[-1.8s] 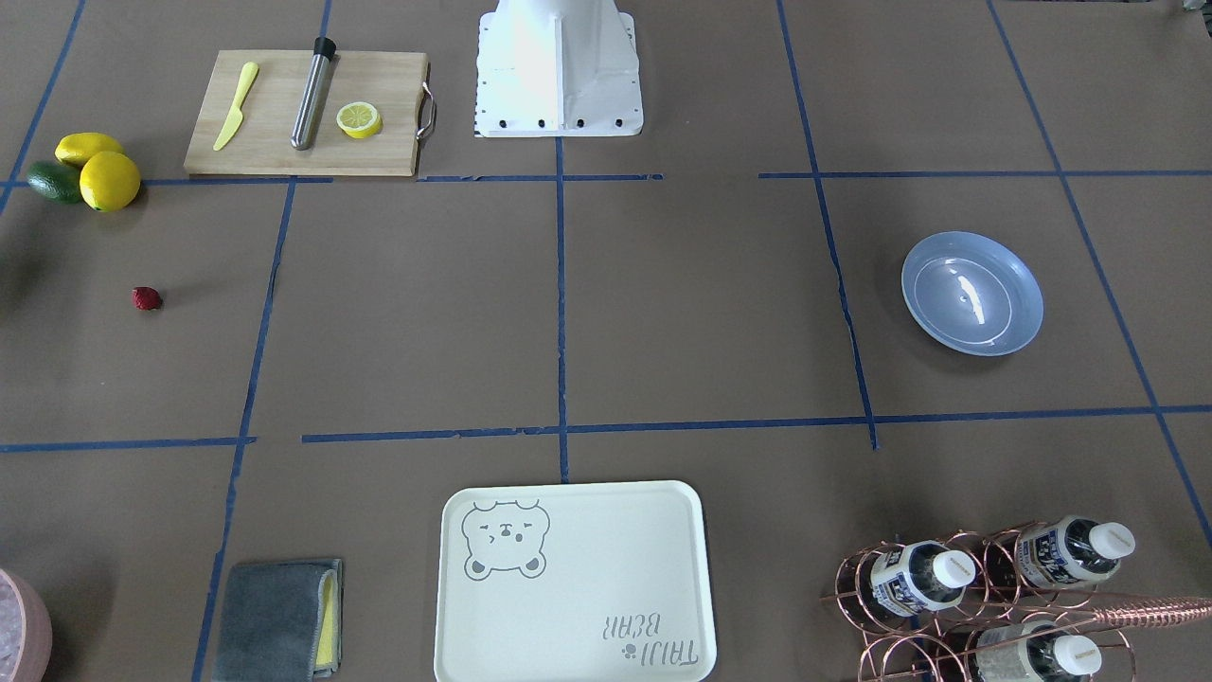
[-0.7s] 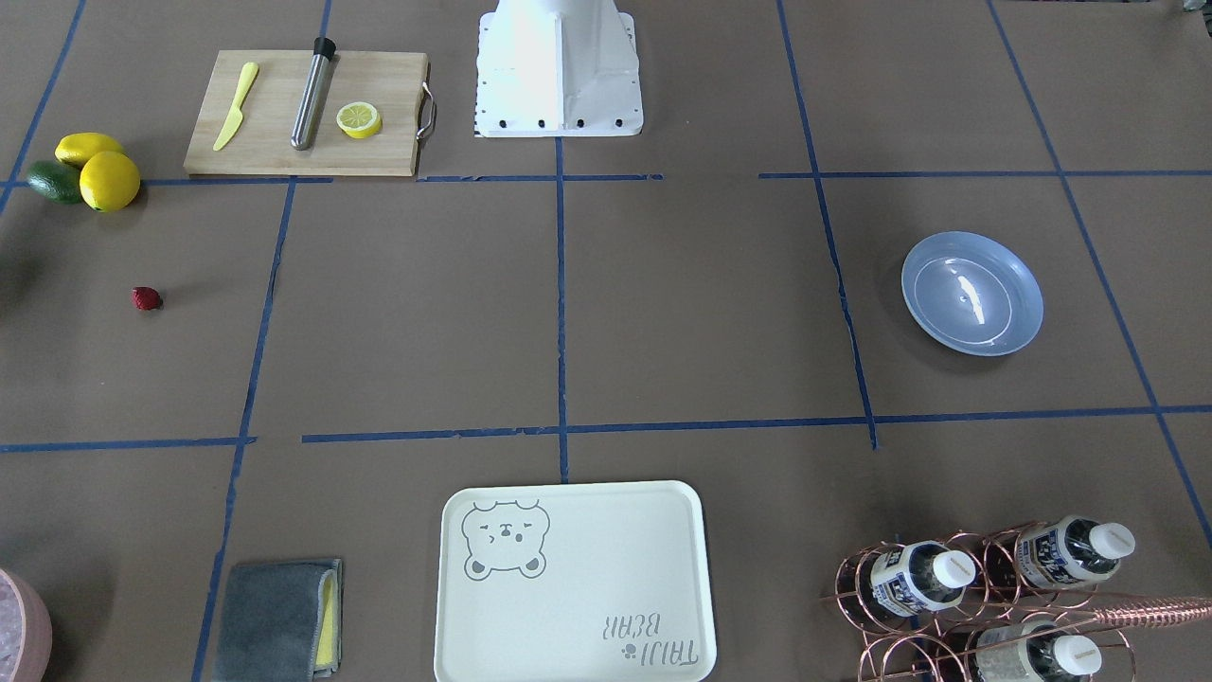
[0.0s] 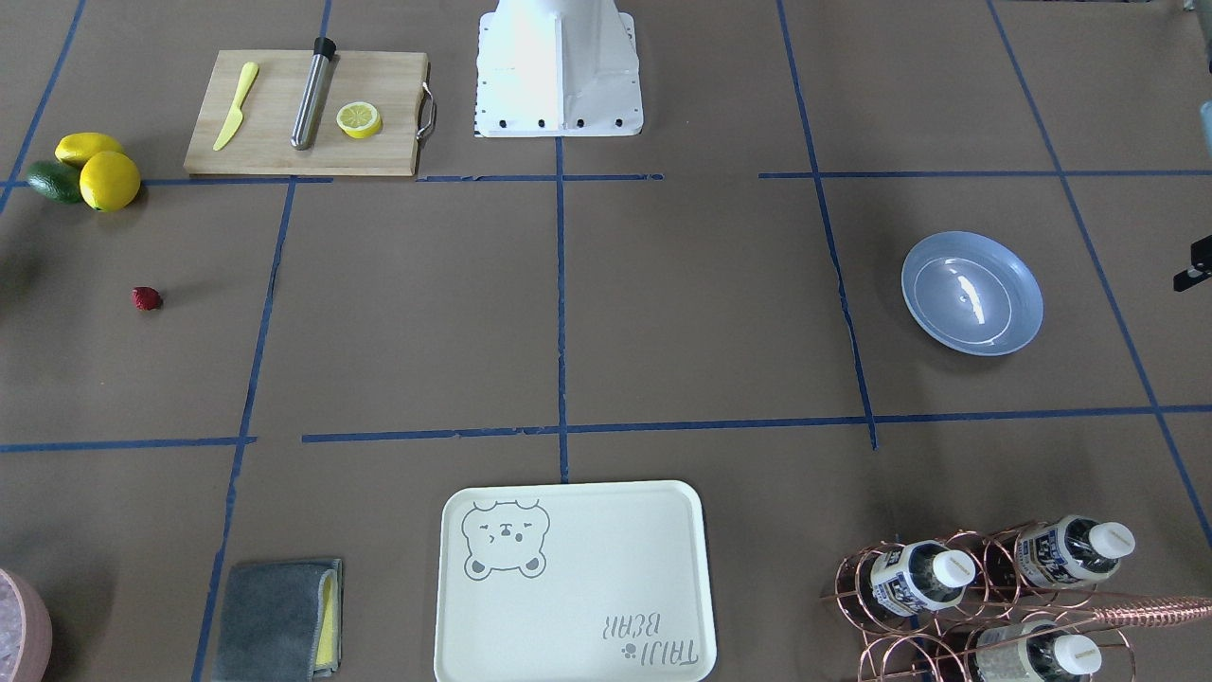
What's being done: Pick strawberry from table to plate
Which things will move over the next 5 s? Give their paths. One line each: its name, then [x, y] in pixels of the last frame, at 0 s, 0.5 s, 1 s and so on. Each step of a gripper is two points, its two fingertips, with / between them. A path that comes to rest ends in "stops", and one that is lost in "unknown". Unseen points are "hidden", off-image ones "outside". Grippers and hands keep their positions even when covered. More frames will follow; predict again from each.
light blue plate: [972, 294] [972, 294] [972, 294] [972, 294] [959, 298] [932, 308] [905, 317] [744, 309] [629, 298] [564, 290] [561, 293]
robot's left gripper: outside/[1183, 286] [1128, 330]/[1069, 303] [1082, 328]/[1028, 303] [1060, 327]/[1012, 303] [1048, 324]/[1016, 308] [1034, 322]/[1028, 320] [990, 326]/[986, 325] [829, 309]/[825, 308] [665, 289]/[662, 288] [629, 283]/[626, 283] [625, 287]/[621, 287]

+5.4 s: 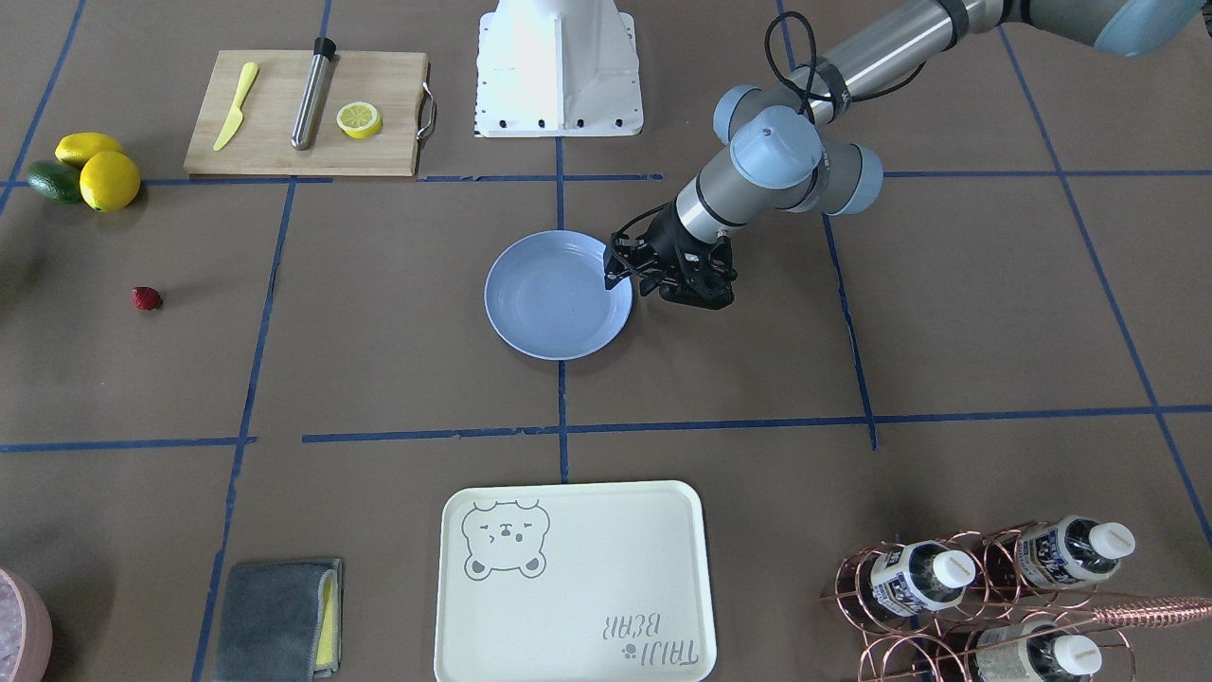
small red strawberry: [146, 297] [146, 297] hidden [146, 297] [149, 297] [152, 297] [156, 298] [158, 300] [190, 298] [297, 290] [430, 283]
robot's left gripper: [633, 290]/[611, 285] [670, 303]/[626, 292] [677, 302]/[632, 290] [675, 297]/[629, 285] [676, 296]/[629, 284] [677, 300]/[629, 288] [675, 297]/[626, 284] [676, 295]/[626, 283] [677, 290]/[627, 277] [712, 274]/[664, 259] [826, 292]/[777, 276]
robot's right gripper: outside [54, 341]/outside [176, 329]/[116, 330] [177, 320]/[118, 318] [198, 299]/[140, 296] [198, 294]/[142, 291] [184, 298]/[148, 297] [172, 302]/[151, 301] [199, 303]/[176, 302] [331, 284]/[307, 281] [478, 269]/[456, 265]

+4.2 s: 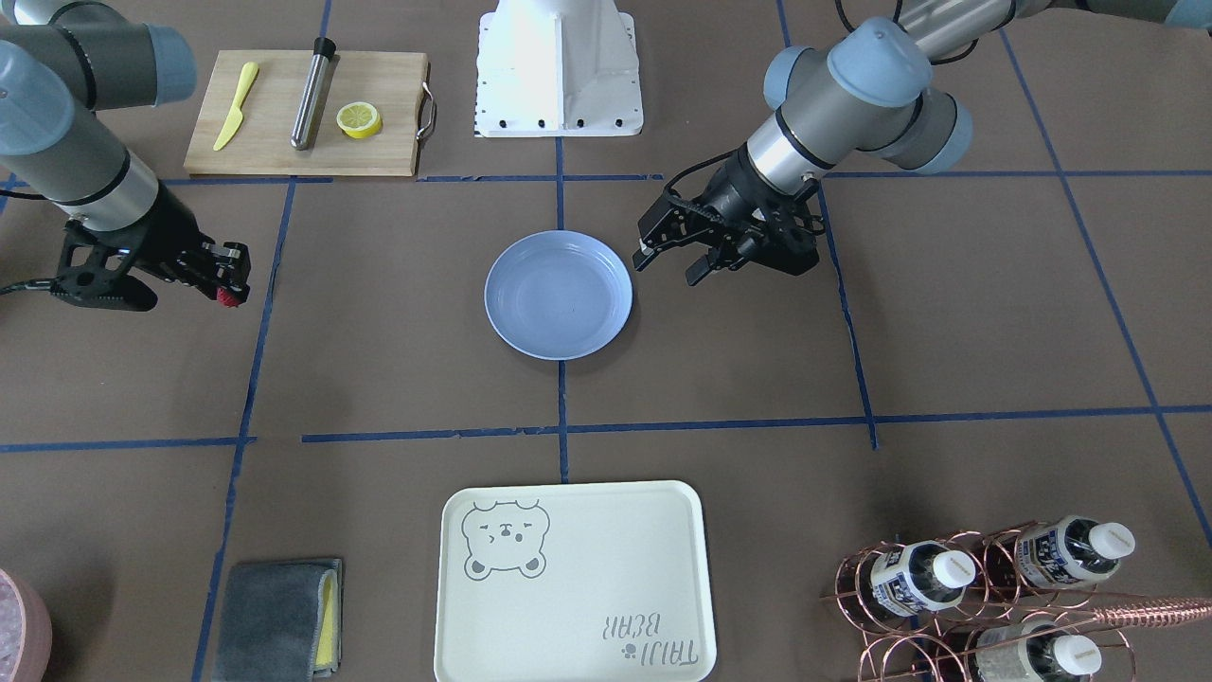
small red strawberry: [229, 294] [362, 286] [495, 279] [546, 281] [554, 289] stops
robot's left gripper: [686, 280]/[637, 266] [757, 281]/[709, 265] [893, 292]/[842, 274] [939, 293]/[885, 275] [940, 294]/[887, 277] [940, 294]/[887, 276] [942, 294]/[889, 276] [998, 306]/[941, 286] [1106, 324]/[1042, 302] outside/[1177, 313] outside/[1172, 291]
robot's right gripper: [247, 297]/[223, 295] [413, 273]/[390, 270] [530, 277]/[508, 272] [573, 293]/[552, 289] [575, 297]/[555, 293] [573, 298]/[551, 294] [587, 297]/[532, 285] [521, 283]/[461, 270] [383, 288]/[319, 279] [233, 307]/[162, 303] [136, 313]/[58, 311]

